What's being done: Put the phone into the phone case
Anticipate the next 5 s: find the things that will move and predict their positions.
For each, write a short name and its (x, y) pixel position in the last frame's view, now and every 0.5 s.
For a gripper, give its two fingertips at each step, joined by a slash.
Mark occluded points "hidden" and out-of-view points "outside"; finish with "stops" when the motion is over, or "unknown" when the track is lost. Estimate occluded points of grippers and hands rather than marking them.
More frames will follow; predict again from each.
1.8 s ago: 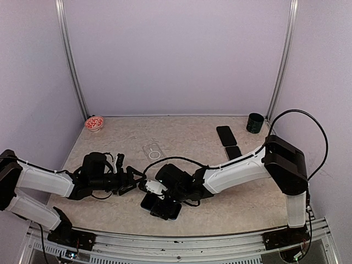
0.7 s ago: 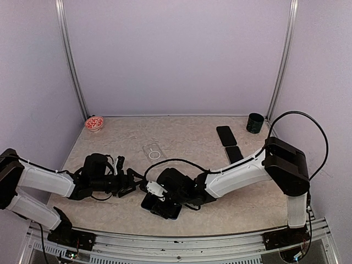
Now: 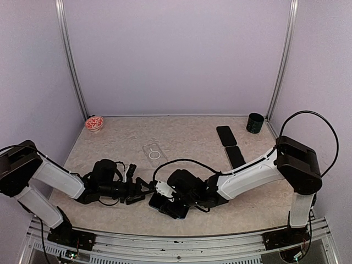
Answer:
black phone: (169, 206) (169, 205) (170, 205) (171, 203) (173, 194) (174, 174) (173, 161) (173, 156) (176, 158) (178, 159) (180, 161)
robot's left gripper: (145, 197)/(154, 190) (153, 200)/(160, 194) (157, 202)/(160, 199) (160, 199)/(161, 198) (160, 193)/(160, 192) (160, 172)/(160, 172) (155, 157)/(154, 157) (157, 157)/(157, 157) (161, 160)/(161, 160) (162, 160)/(162, 160) (148, 150)/(150, 145)
robot's right gripper: (160, 210)/(168, 195) (160, 208)/(167, 192) (161, 208)/(169, 193) (160, 209)/(170, 189) (164, 188)/(179, 169) (194, 166)/(208, 155) (194, 163)/(200, 159) (188, 165)/(188, 161) (184, 164)/(182, 162) (181, 163)/(181, 163) (181, 161)/(182, 161)

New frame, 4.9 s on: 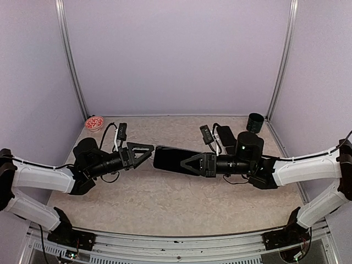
black phone: (179, 161) (187, 163) (194, 165) (198, 167) (199, 169) (200, 170) (208, 164) (209, 162) (207, 165) (210, 167) (212, 164)
clear phone case: (155, 155) (155, 155) (155, 155) (155, 155) (162, 161) (173, 172) (175, 173) (175, 173) (175, 172) (178, 171) (181, 170)
robot's left gripper: (150, 152)/(153, 147) (132, 129)/(142, 119) (138, 140)/(151, 132) (146, 141)/(158, 134) (150, 150)/(160, 144) (158, 166)/(168, 159) (146, 161)/(158, 153) (155, 176)/(168, 169) (161, 174)/(174, 168) (164, 166)/(177, 159) (172, 161)/(185, 154)
robot's right gripper: (182, 162)/(182, 162) (185, 163)/(186, 163) (192, 167)/(193, 167) (195, 169)/(196, 169) (197, 171)/(198, 171) (195, 171)/(196, 171) (208, 162)/(209, 162) (204, 163)/(205, 163) (202, 167)/(203, 167) (204, 169)/(205, 169) (206, 165)/(208, 165)

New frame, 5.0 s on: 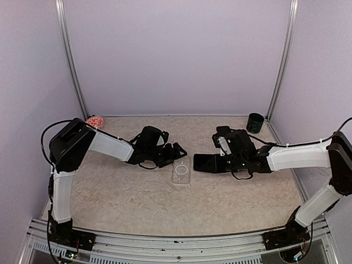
black phone: (212, 164) (227, 158) (233, 156) (219, 158) (199, 160) (192, 169) (192, 171) (191, 174) (191, 177) stops
clear phone case: (181, 170) (186, 174) (189, 177) (189, 177) (189, 177) (189, 177) (189, 177) (190, 179) stops
robot's left gripper: (173, 161)/(186, 154) (191, 161)/(202, 157) (191, 167)/(199, 163) (169, 141)/(180, 135) (155, 165)/(170, 156) (154, 170)/(169, 161) (156, 172)/(171, 162) (163, 177)/(179, 169) (167, 177)/(184, 168) (171, 182)/(188, 173) (172, 181)/(189, 173)
robot's right gripper: (206, 165)/(208, 165) (224, 152)/(225, 152) (232, 155)/(234, 155) (217, 161)/(218, 161) (197, 163)/(198, 163) (194, 169)/(195, 170) (195, 172)/(196, 172) (193, 175)/(193, 176) (194, 179)/(195, 179) stops

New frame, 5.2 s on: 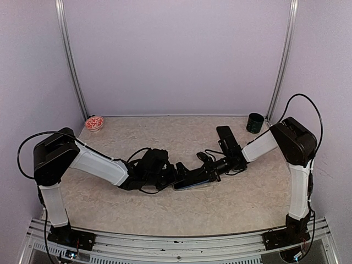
black phone: (191, 179) (192, 180) (192, 180) (192, 180) (191, 178) (190, 179) (190, 179) (191, 178) (191, 174) (190, 172) (189, 171)
clear phone case: (191, 181) (191, 182) (191, 182) (191, 183) (190, 181) (189, 182) (189, 182) (190, 180) (191, 176) (190, 174) (189, 172)
robot's left gripper: (172, 181)/(190, 173) (171, 181)/(188, 173) (169, 180)/(186, 171) (166, 182)/(183, 173) (169, 185)/(184, 175) (176, 182)/(186, 172) (178, 184)/(182, 179) (180, 181)/(182, 177) (182, 175)/(182, 174) (180, 173)/(181, 171) (179, 171)/(179, 170)
robot's right gripper: (193, 180)/(194, 181) (194, 181)/(194, 182) (193, 181)/(194, 182) (193, 182)/(194, 183) (193, 178)/(193, 179) (192, 180)/(192, 180) (192, 180)/(193, 181) (193, 178)/(194, 181) (192, 174)/(194, 178) (199, 168)/(202, 172) (208, 162)/(211, 165)

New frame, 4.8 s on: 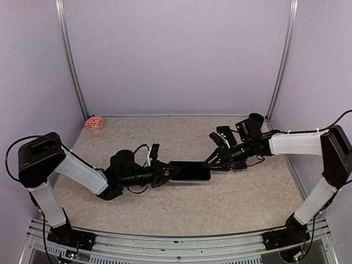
black phone: (189, 171) (188, 171) (189, 169) (190, 168) (190, 167) (188, 170) (185, 173) (183, 173) (182, 169) (181, 168) (183, 173)
clear phone case: (189, 173) (188, 172) (189, 169) (190, 168) (190, 167) (188, 170) (185, 173) (183, 173) (182, 169) (181, 168) (183, 173)
robot's left gripper: (179, 171)/(180, 170) (178, 170)/(179, 169) (178, 167)/(178, 166) (179, 167)/(179, 166) (179, 166)/(179, 166) (179, 168)/(180, 168) (179, 169)/(180, 168) (176, 168)/(177, 168) (175, 164)/(175, 164) (174, 164)/(174, 164) (174, 167)/(174, 168)
robot's right gripper: (204, 165)/(207, 168) (211, 164)/(212, 167) (214, 166)/(212, 168) (211, 168)/(209, 169) (211, 168)/(210, 169) (205, 172)/(205, 172) (206, 171)/(205, 172) (206, 173)/(204, 174) (199, 179)/(198, 180) (197, 178)/(196, 178) (196, 176)/(196, 178)

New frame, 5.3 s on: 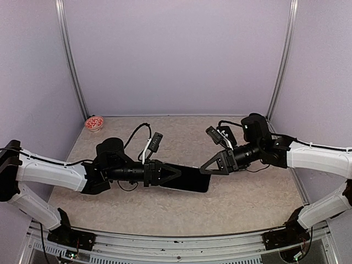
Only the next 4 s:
black phone: (185, 178) (185, 185) (183, 192) (184, 196) (183, 196) (184, 173) (184, 163) (186, 159) (189, 155)
clear phone case: (185, 178) (185, 185) (183, 192) (184, 196) (183, 196) (184, 173) (184, 163) (186, 159) (189, 155)
robot's left gripper: (180, 172)/(180, 173) (182, 179)/(182, 180) (180, 185)/(181, 187) (182, 189)/(182, 190) (176, 170)/(179, 173) (157, 155)/(161, 157) (173, 166)/(177, 167) (183, 166)/(183, 167) (186, 167)/(189, 168)
robot's right gripper: (201, 171)/(201, 170) (205, 189)/(204, 184) (199, 196)/(200, 192) (195, 199)/(195, 198) (194, 197)/(194, 195) (194, 177)/(195, 176) (193, 170)/(194, 169) (195, 165)/(196, 165) (197, 163)/(197, 163)

